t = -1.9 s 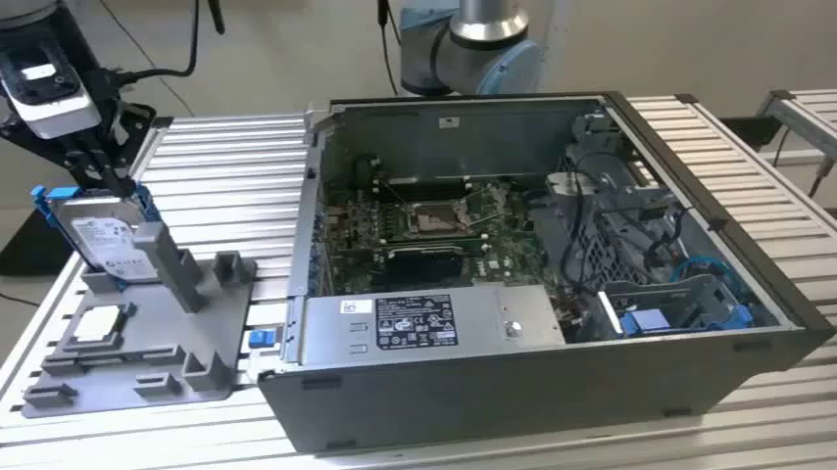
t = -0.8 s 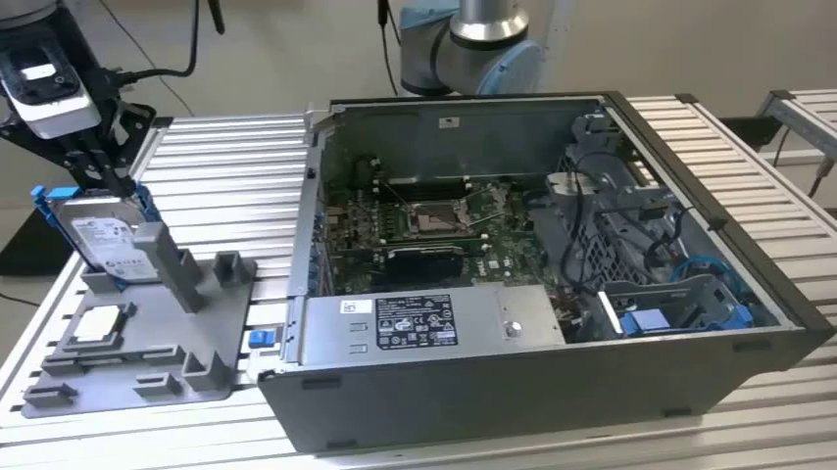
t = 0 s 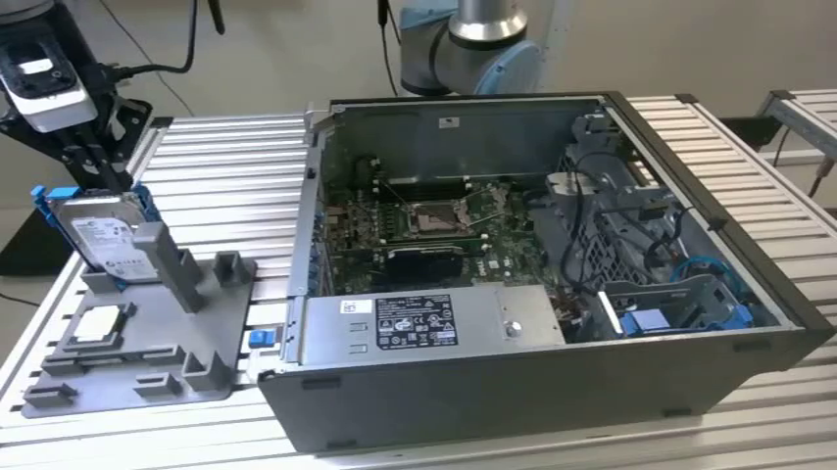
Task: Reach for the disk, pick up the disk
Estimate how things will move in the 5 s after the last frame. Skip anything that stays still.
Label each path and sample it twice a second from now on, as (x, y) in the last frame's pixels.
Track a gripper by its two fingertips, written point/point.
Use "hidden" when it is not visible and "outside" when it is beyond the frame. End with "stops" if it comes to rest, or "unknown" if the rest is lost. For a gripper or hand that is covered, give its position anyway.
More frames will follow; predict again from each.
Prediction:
gripper: (121, 194)/(121, 194) (107, 190)/(107, 190) (92, 187)/(92, 187) (79, 186)/(79, 186) (68, 186)/(68, 186) (58, 187)/(58, 187) (53, 188)/(53, 188) stops

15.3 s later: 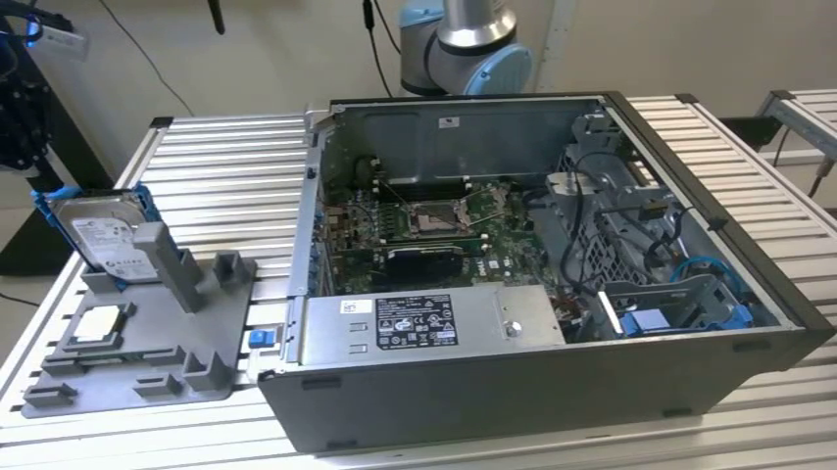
gripper: (47, 196)/(47, 196) (48, 196)/(48, 196) (61, 162)/(19, 212) (65, 160)/(26, 212) (69, 165)/(31, 217) (74, 171)/(37, 222) (78, 177)/(43, 228) (82, 182)/(48, 234) (86, 188)/(52, 239) (90, 194)/(57, 245) (94, 199)/(62, 251)

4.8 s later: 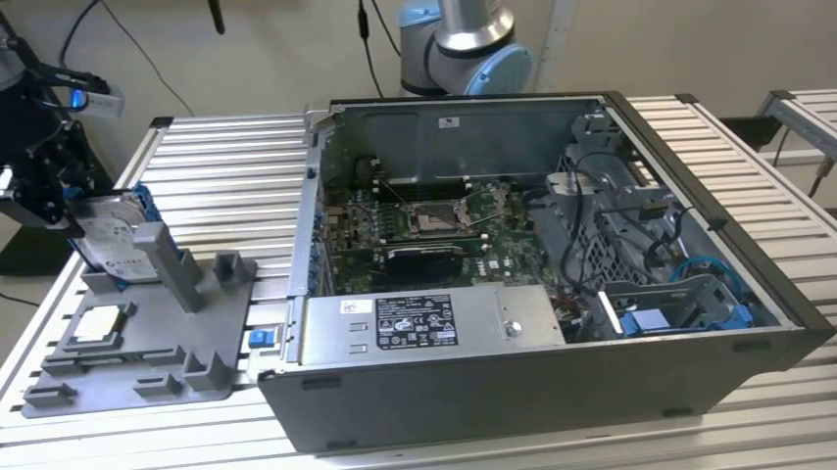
gripper: (92, 197)/(60, 248) (96, 203)/(65, 254) (100, 208)/(70, 259) (102, 211)/(72, 262) (103, 211)/(74, 262) (103, 211)/(74, 262) (95, 242)/(95, 242) stops

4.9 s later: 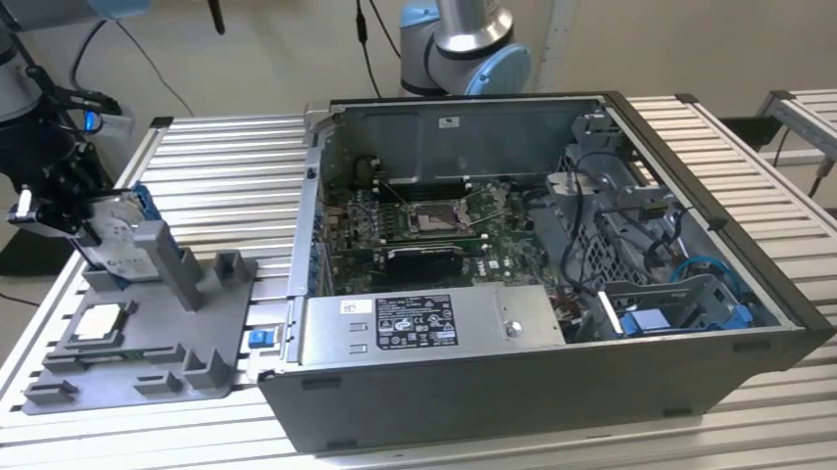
gripper: (95, 243)/(95, 243) (95, 243)/(95, 243) (95, 243)/(95, 243) (95, 243)/(95, 243) (95, 242)/(95, 242) (95, 242)/(95, 242) (95, 242)/(95, 242) (93, 240)/(93, 240) (91, 237)/(91, 237) (88, 233)/(88, 233) (85, 229)/(85, 229)

